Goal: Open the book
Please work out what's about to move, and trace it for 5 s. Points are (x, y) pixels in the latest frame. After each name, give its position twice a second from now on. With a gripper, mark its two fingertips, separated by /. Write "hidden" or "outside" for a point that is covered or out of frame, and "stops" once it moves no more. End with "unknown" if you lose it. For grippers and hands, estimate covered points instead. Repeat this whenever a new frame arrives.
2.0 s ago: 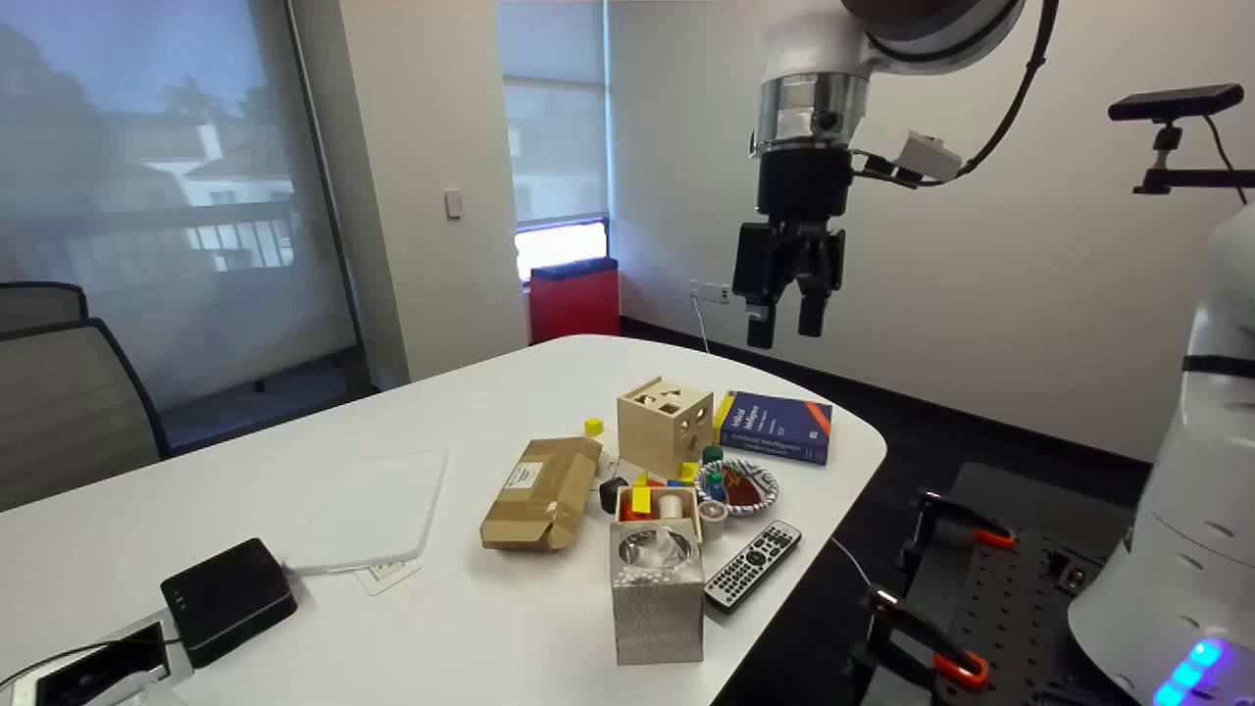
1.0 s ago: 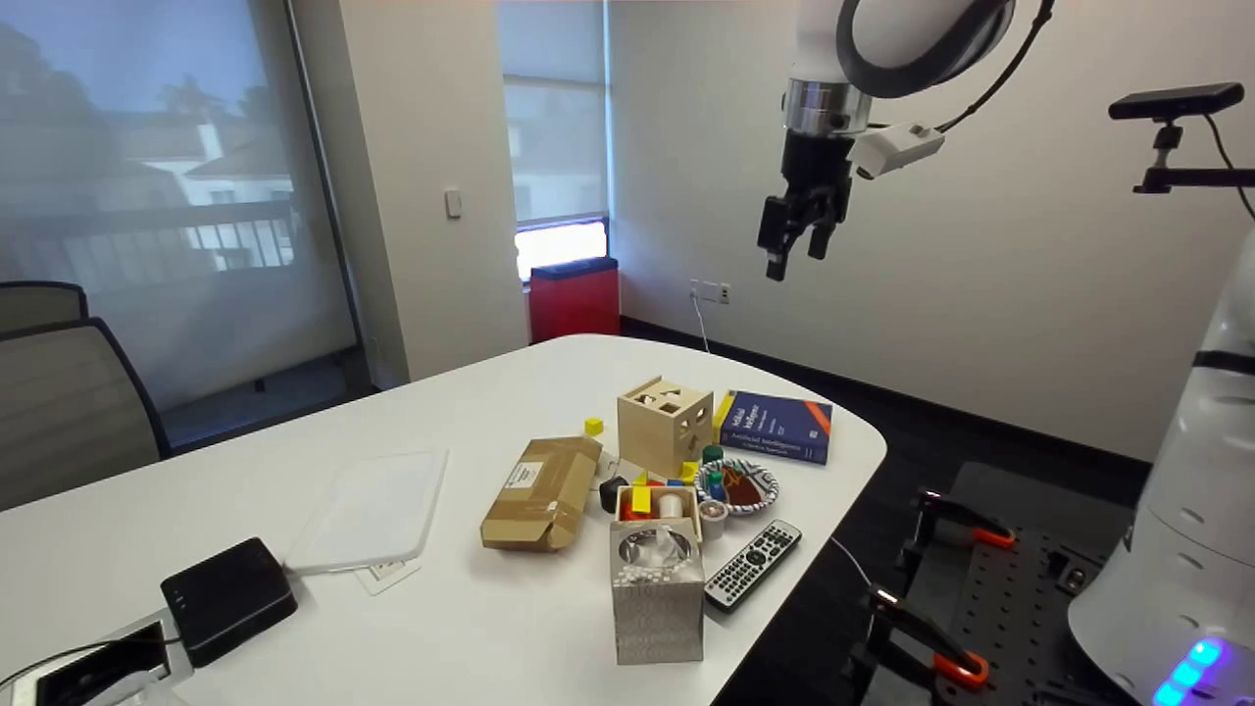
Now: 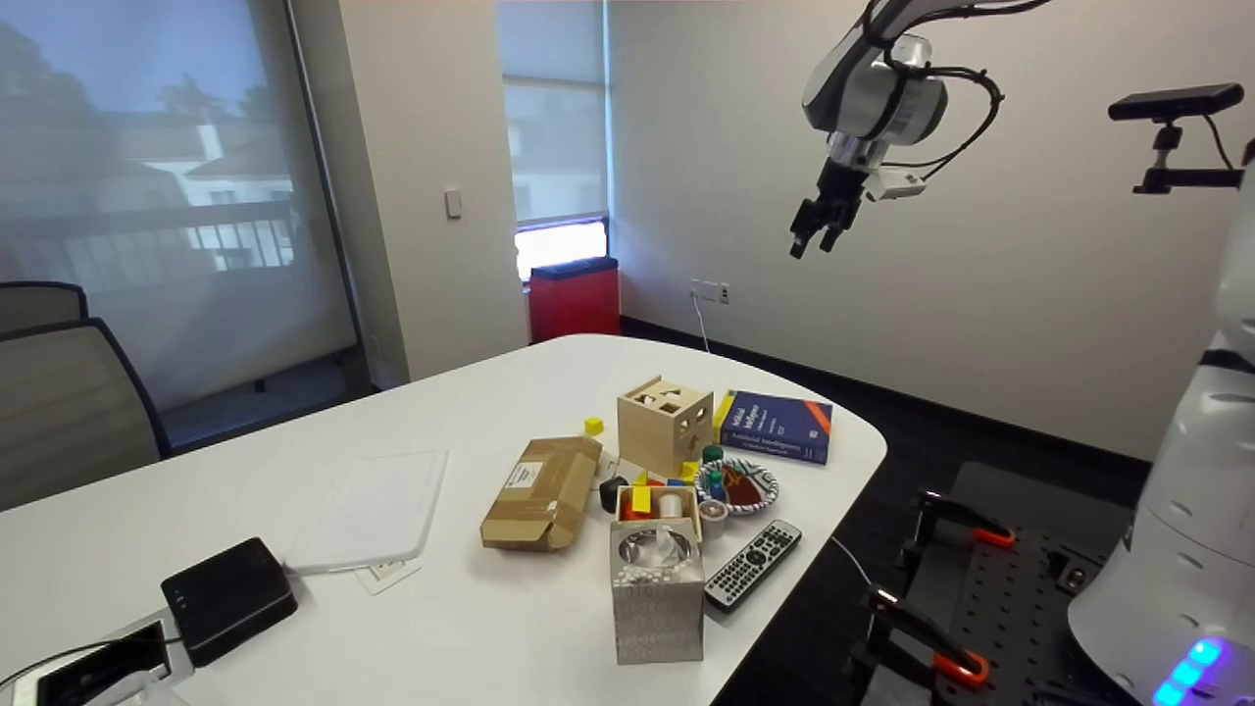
gripper: (825, 250)/(798, 257) (829, 292)/(804, 295) (841, 342)/(818, 342) (835, 379)/(813, 376) (826, 392)/(804, 389) (815, 402)/(794, 397) (811, 402)/(790, 397) (819, 397)/(797, 396) (818, 407)/(796, 406) (817, 406)/(795, 404) (810, 402)/(789, 397)

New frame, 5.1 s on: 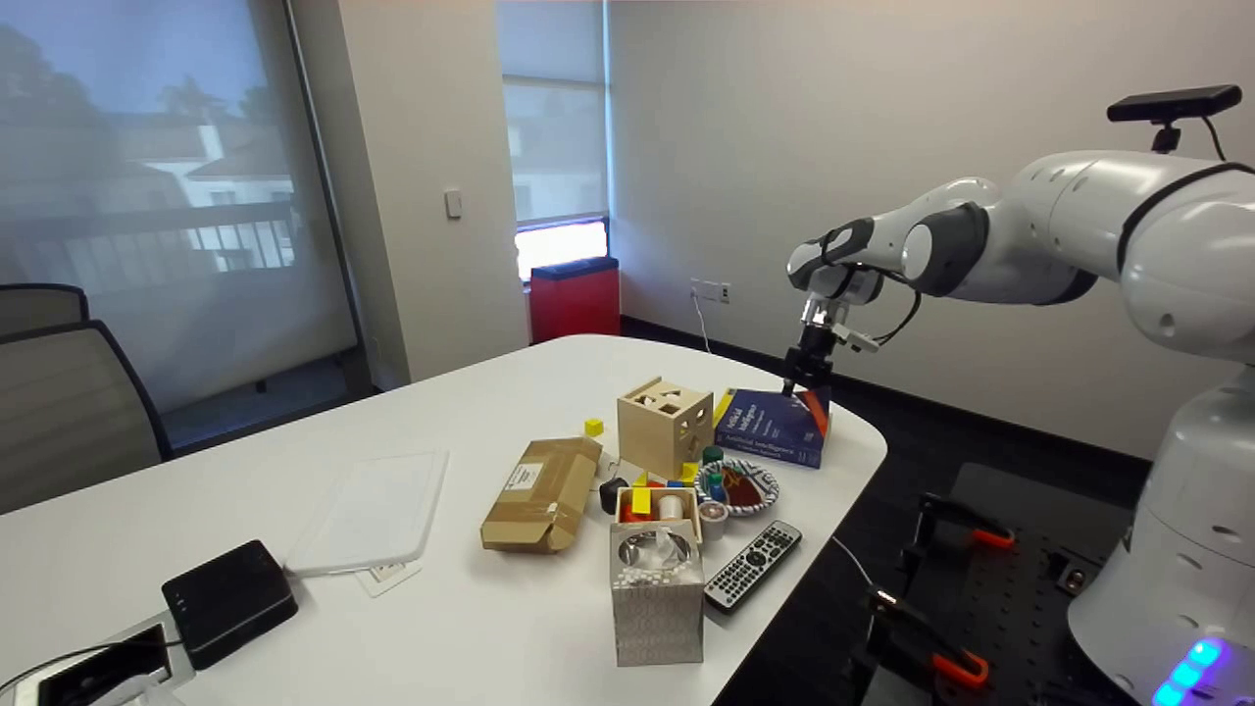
blue book: (771, 428) (771, 424) (769, 417) (767, 409) (757, 400) (751, 398) (747, 390) (747, 390) (749, 394) (755, 399) (765, 404)
gripper: (809, 402)/(788, 397) (801, 404)/(781, 398) (784, 394)/(773, 391) (770, 377)/(768, 376) (748, 368)/(747, 368) (739, 367)/(737, 368) (735, 359)/(734, 359) (736, 358)/(735, 359) (740, 362)/(739, 362) (750, 369)/(749, 369) (761, 378)/(761, 378)

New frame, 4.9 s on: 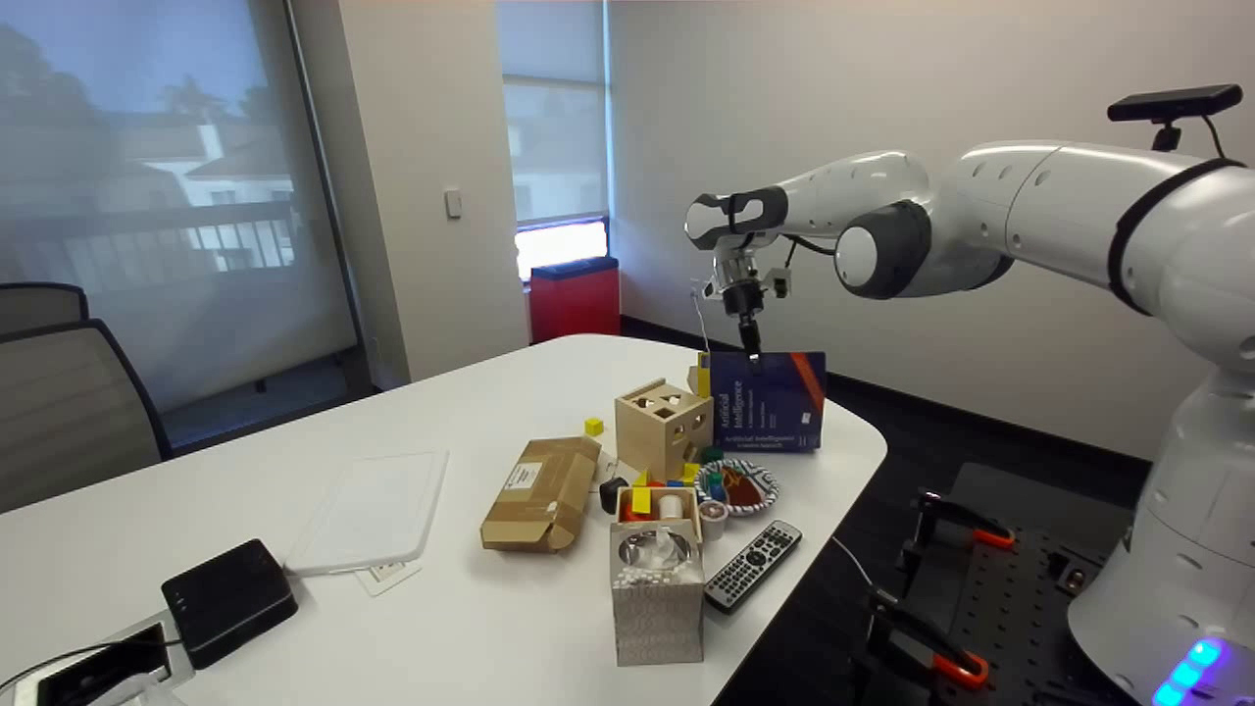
blue book: (763, 402) (770, 409) (771, 410) (774, 413) (775, 415) (775, 417) (775, 419) (773, 426) (771, 434) stops
gripper: (758, 376)/(758, 376) (766, 383)/(766, 382) (767, 383)/(766, 382) (767, 383)/(768, 383) (775, 385)/(777, 377) (775, 383)/(777, 368) (770, 385)/(773, 368) (762, 394)/(766, 376) (745, 408)/(743, 389) (718, 426)/(709, 411) (693, 438)/(679, 428)

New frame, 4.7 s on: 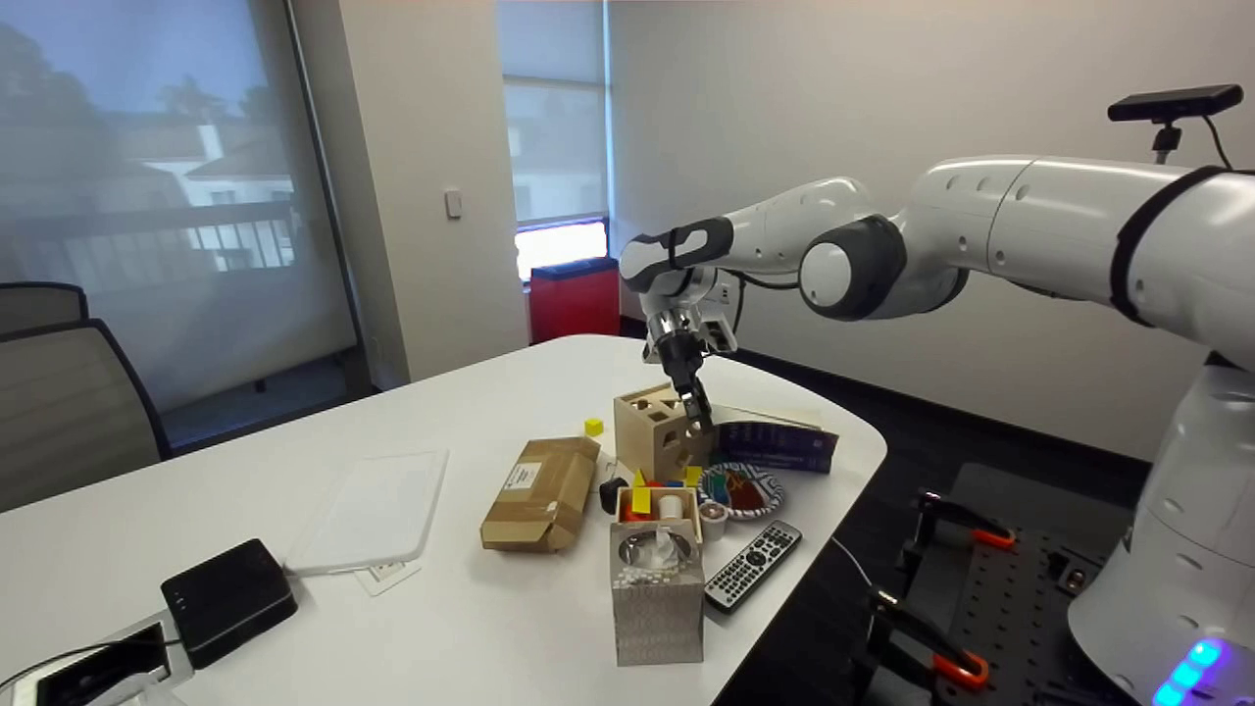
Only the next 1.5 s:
gripper: (707, 433)/(695, 420) (675, 441)/(660, 434) (621, 414)/(596, 417) (589, 375)/(554, 383)

